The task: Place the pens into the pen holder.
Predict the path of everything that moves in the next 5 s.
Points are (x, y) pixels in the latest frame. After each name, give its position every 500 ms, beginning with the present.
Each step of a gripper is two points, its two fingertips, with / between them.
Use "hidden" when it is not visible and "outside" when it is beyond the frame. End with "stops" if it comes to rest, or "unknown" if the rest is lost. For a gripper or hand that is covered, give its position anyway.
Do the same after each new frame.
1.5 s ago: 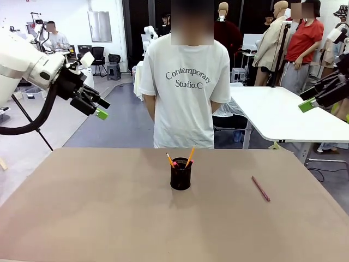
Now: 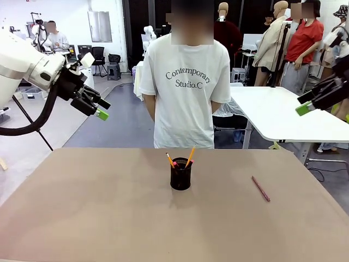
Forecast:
robot's right gripper: (299, 104)/(297, 113) (283, 130)/(273, 142) (295, 142)/(279, 155) (296, 146)/(279, 158) (295, 148)/(278, 159) (280, 158)/(261, 165) (276, 172)/(256, 177) (276, 181)/(255, 183) (275, 181)/(254, 184) (272, 183)/(251, 186) (268, 184)/(247, 186)

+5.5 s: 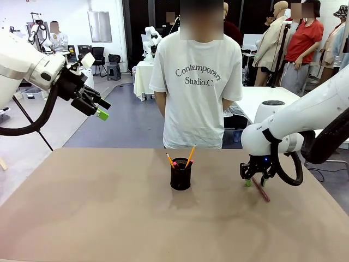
dark red pen: (261, 189) (258, 191) (255, 191) (244, 175) (231, 155) (222, 142) (219, 139) (219, 139) (213, 136) (203, 130) (185, 139)
robot's right gripper: (261, 184)/(248, 184) (255, 184)/(252, 184) (253, 184)/(251, 184) (238, 174)/(236, 173) (225, 146)/(223, 146) (218, 132)/(217, 132) (217, 130)/(217, 130) (217, 130)/(216, 130) (217, 130)/(216, 130) (204, 121)/(204, 121) (184, 130)/(184, 131)

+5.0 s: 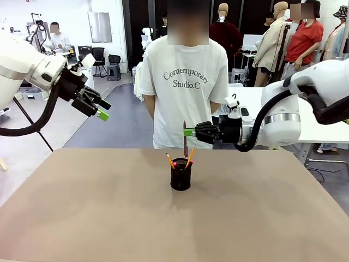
dark red pen: (185, 139) (187, 145) (185, 144) (185, 146) (185, 149) (182, 154) (179, 166) stops
robot's right gripper: (184, 130)/(184, 131) (185, 135)/(184, 136) (184, 134)/(184, 135) (185, 134)/(184, 135) (183, 138)/(183, 139) (182, 141)/(181, 143) (183, 138)/(182, 146) (185, 137)/(184, 148) (185, 137)/(184, 148) (187, 134)/(188, 144) (198, 125)/(200, 135)

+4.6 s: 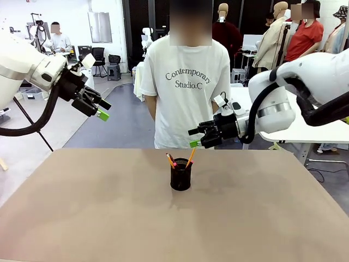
robot's right gripper: (188, 132)/(189, 143) (202, 121)/(204, 131) (219, 106)/(221, 114) (239, 95)/(240, 101) (252, 105)/(256, 111) stops

